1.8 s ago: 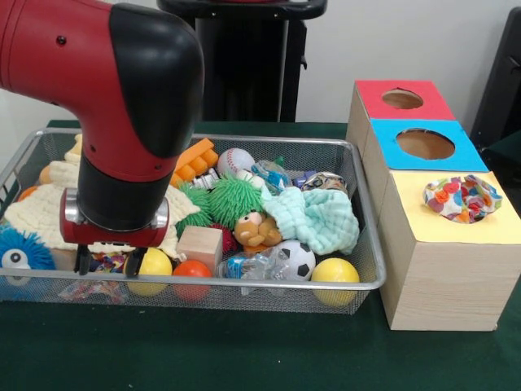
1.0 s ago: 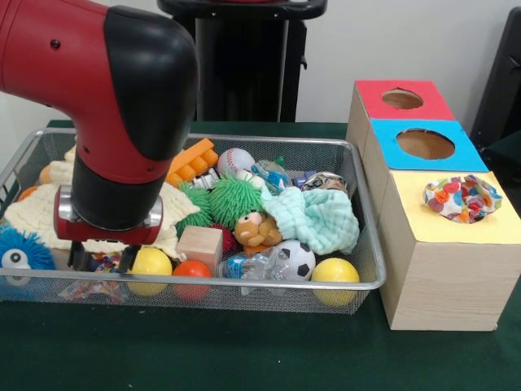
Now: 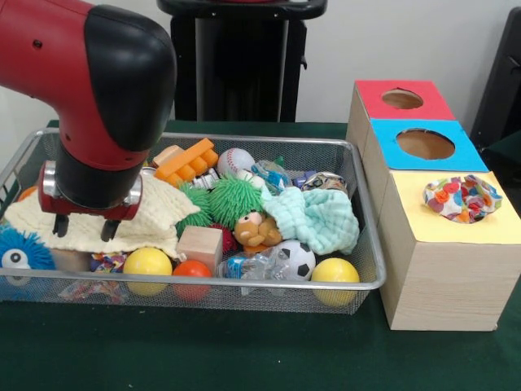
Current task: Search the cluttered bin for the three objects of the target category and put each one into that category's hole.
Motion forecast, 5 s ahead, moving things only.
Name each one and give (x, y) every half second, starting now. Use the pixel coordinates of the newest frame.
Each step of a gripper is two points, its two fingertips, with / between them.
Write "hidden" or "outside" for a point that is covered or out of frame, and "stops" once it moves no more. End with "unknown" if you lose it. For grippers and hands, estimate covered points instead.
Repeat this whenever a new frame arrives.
gripper: (95, 239)/(61, 237) (94, 231)/(61, 230) (86, 228)/(53, 226) (107, 219)/(71, 218) (120, 214)/(83, 213) (124, 251)/(86, 251) (138, 274)/(103, 275) (136, 278)/(101, 279) (134, 277)/(99, 278) (129, 277)/(94, 278) (125, 278)/(90, 279)

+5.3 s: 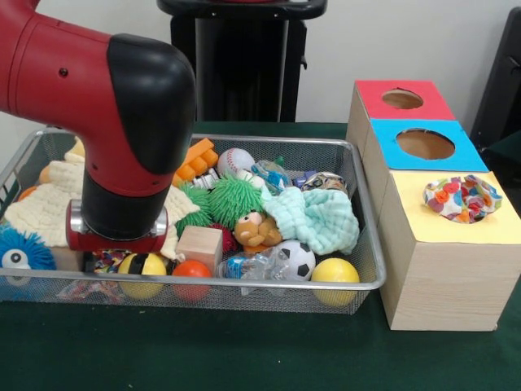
crumpled colorful paper: (98, 278) (97, 278) (97, 278) (96, 278) (95, 279) (93, 280) (91, 282) (92, 281) (98, 275) (116, 265) (117, 267)
yellow ball: (142, 275) (141, 275) (140, 275) (140, 276) (138, 276) (136, 276) (136, 275) (136, 275) (141, 275) (159, 272) (160, 273)
orange ball: (191, 281) (191, 281) (191, 281) (191, 281) (191, 281) (187, 281) (181, 281) (181, 281) (186, 281) (203, 282) (204, 282)
gripper: (123, 279)/(88, 280) (121, 280)/(86, 280) (119, 281)/(84, 281) (117, 281)/(83, 281) (114, 281)/(80, 281) (75, 282)/(74, 282) (63, 294)/(63, 294) (62, 293)/(49, 292) (88, 290)/(54, 289) (110, 276)/(78, 276) (100, 279)/(100, 279)

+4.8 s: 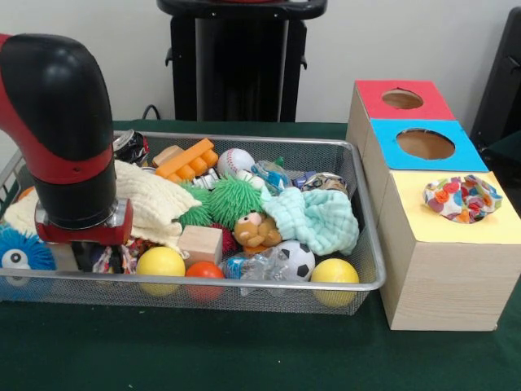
crumpled colorful paper: (118, 262) (116, 271) (122, 266) (158, 207) (210, 133) (292, 55) (362, 50) (416, 100) (424, 141) (428, 144) (443, 139)
yellow ball: (160, 271) (160, 275) (162, 274) (171, 269) stops
orange ball: (204, 282) (204, 282) (206, 282) (214, 282) stops
gripper: (111, 274)/(84, 274) (101, 289)/(101, 289) (110, 290)/(110, 290) (131, 251)/(131, 251) (191, 161)/(191, 161) (267, 87)/(267, 87) (349, 68)/(349, 68) (408, 108)/(408, 108) (415, 165)/(415, 165) (418, 171)/(418, 171) (428, 153)/(428, 153)

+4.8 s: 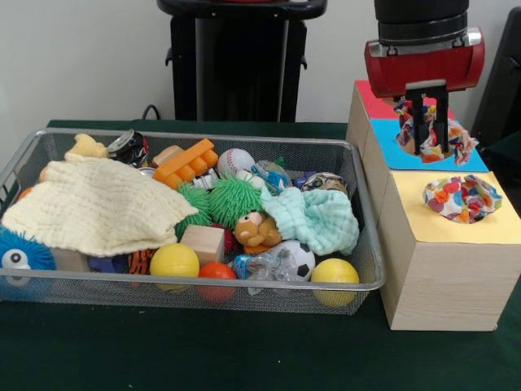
crumpled colorful paper: (436, 133) (459, 153) (475, 181) (474, 201) (467, 200) (462, 197) stops
gripper: (425, 155)/(425, 155) (446, 156)/(446, 156) (469, 197)/(469, 197) (465, 226)/(465, 226) (461, 224)/(461, 224) (452, 218)/(452, 218) (443, 213)/(443, 213) stops

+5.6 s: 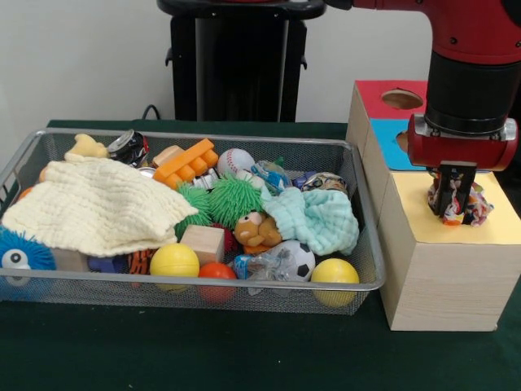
crumpled colorful paper: (460, 196) (460, 196) (460, 196) (461, 196) (459, 197) (458, 203) (458, 211) (459, 212) (459, 213) (458, 217) (457, 218)
gripper: (445, 215)/(445, 215) (445, 215)/(445, 215) (445, 215)/(445, 215) (446, 215)/(446, 215) (446, 215)/(446, 215) (435, 221)/(435, 221) (436, 235)/(436, 235) (437, 236)/(437, 236) (437, 239)/(437, 239) (454, 252)/(428, 247) (455, 252)/(428, 247)

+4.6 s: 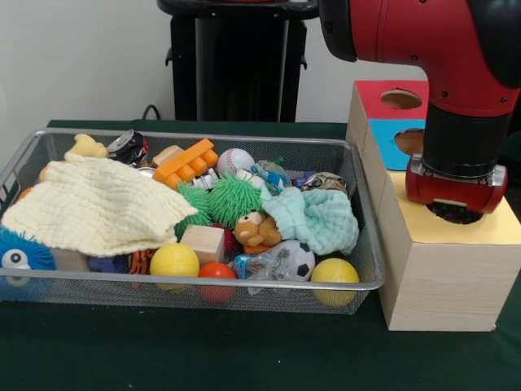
crumpled colorful paper: (457, 218) (457, 218) hidden hidden (459, 209) (459, 200) (465, 192) (464, 192) (468, 181) (479, 156) (453, 194)
gripper: (455, 252)/(428, 247) (455, 252)/(428, 247) (444, 250)/(444, 250) (444, 250)/(444, 250) (434, 234)/(434, 234) (434, 208)/(434, 208) (458, 200)/(421, 195) (455, 200)/(419, 195) (456, 196)/(420, 191) (475, 144)/(438, 141) (485, 107)/(446, 105)

